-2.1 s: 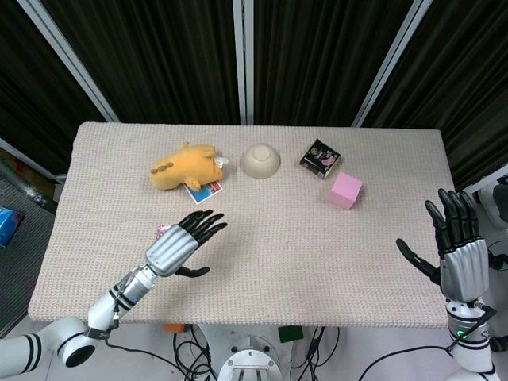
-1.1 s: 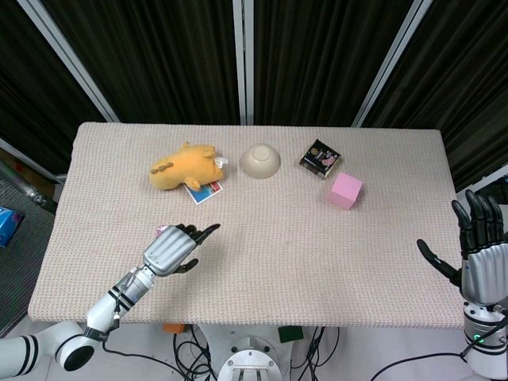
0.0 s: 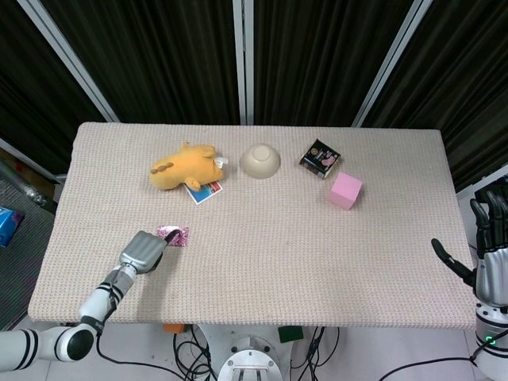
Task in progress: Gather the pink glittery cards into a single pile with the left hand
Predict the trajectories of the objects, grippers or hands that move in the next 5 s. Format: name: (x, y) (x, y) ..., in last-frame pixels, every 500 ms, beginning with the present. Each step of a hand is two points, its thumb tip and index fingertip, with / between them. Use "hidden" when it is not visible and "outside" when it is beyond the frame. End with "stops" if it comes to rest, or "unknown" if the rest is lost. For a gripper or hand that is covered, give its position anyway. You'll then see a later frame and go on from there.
pink glittery card: (172, 236) (169, 244) (167, 256) (166, 265) stops
pink glittery card: (171, 236) (171, 236) (171, 236) (171, 236) (171, 236) (167, 235) (153, 234) (135, 233) (130, 233) hidden (130, 233)
left robot hand: (161, 256)/(179, 231) (155, 265)/(173, 240) (153, 277)/(172, 253) (152, 282)/(172, 257) (153, 267)/(171, 242) (152, 257)/(168, 234) (138, 257)/(153, 232) (123, 254)/(137, 231) (123, 250)/(136, 226) (153, 249)/(168, 217) (167, 252)/(181, 216)

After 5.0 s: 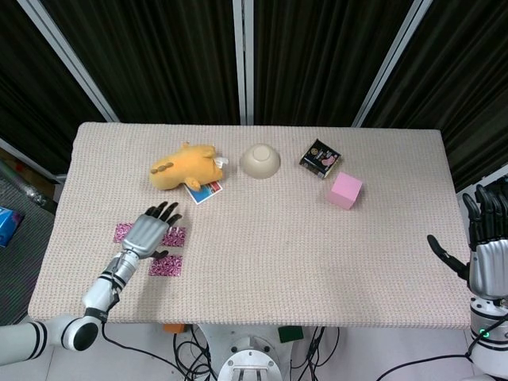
pink glittery card: (170, 236) (170, 236) (170, 236) (170, 236) (169, 237) (168, 237) (164, 248) (160, 261) (163, 265) stops
left robot hand: (167, 252)/(181, 216) (173, 250)/(182, 219) (171, 248)/(180, 222) (169, 247)/(179, 224) (167, 248)/(178, 225) (167, 248)/(177, 227) (166, 258)/(168, 237) (160, 271)/(162, 249) (162, 275)/(167, 254) stops

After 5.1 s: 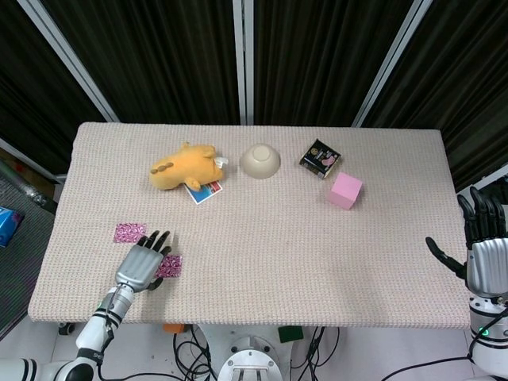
pink glittery card: (130, 233) (130, 233) (130, 233) (130, 233) (130, 233) (130, 233) (137, 237) (152, 253) (163, 264) stops
left robot hand: (162, 279)/(169, 251) (149, 257)/(154, 227) (130, 243)/(135, 213) (132, 244)/(136, 217) (130, 244)/(135, 221) (130, 244)/(135, 223) (138, 247)/(140, 227) (154, 262)/(153, 241) (161, 272)/(163, 251) (161, 274)/(166, 253) (163, 275)/(166, 254)

